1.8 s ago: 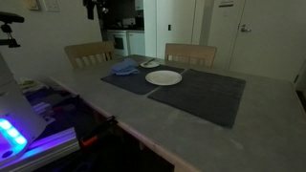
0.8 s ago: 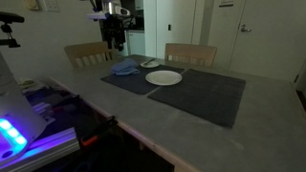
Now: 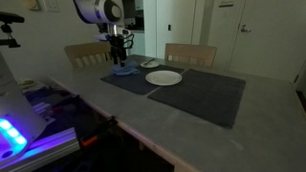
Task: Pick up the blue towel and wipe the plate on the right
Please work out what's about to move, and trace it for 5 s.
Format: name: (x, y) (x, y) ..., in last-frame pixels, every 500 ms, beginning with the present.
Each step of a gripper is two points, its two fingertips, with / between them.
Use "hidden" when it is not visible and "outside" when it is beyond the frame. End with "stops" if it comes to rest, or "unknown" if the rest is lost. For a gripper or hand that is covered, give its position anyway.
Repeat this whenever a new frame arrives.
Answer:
blue towel: (125, 67) (125, 68) (126, 69) (125, 70) (124, 68) (124, 64) (132, 58) (146, 61) (160, 64) (159, 70) (155, 75)
gripper: (123, 66)/(116, 64) (124, 70)/(119, 66) (128, 73)/(125, 69) (127, 74)/(124, 71) (125, 71)/(124, 70) (124, 67)/(123, 66) (135, 59)/(134, 59) (154, 61)/(153, 61) (163, 66)/(162, 66) (159, 74)/(159, 73) (156, 79)/(155, 79)

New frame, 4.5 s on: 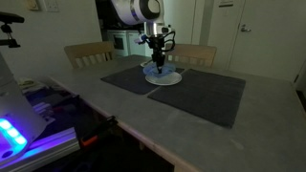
blue towel: (159, 70) (156, 75) (155, 74) (155, 72) (156, 73) (158, 75) (159, 74) (157, 74) (165, 77) (163, 76) (160, 75)
gripper: (160, 73)/(159, 73) (155, 79)/(155, 79) (161, 79)/(160, 79) (160, 75)/(159, 75) (154, 76)/(154, 75) (157, 79)/(157, 79) (161, 77)/(160, 76) (155, 77)/(155, 77) (164, 81)/(164, 80) (166, 82)/(165, 81) (158, 79)/(158, 78)

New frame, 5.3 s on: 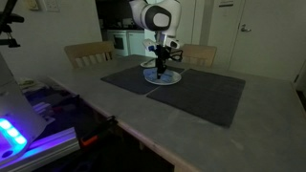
blue towel: (158, 75) (163, 77) (164, 77) (155, 74) (157, 75) (162, 76) (163, 77) (157, 71) (151, 63) (141, 62) (132, 61)
gripper: (158, 79)/(158, 78) (163, 81)/(162, 80) (165, 82)/(164, 81) (154, 78)/(153, 77) (155, 78)/(154, 77) (163, 81)/(163, 80) (162, 81)/(162, 80) (157, 77)/(157, 77) (151, 60)/(151, 59) (132, 49)/(131, 49) (128, 58)/(127, 57)

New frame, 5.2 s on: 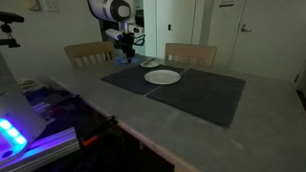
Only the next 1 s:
blue towel: (128, 60) (131, 66) (133, 69)
gripper: (129, 63)/(128, 62) (132, 62)/(130, 61) (138, 44)/(130, 41)

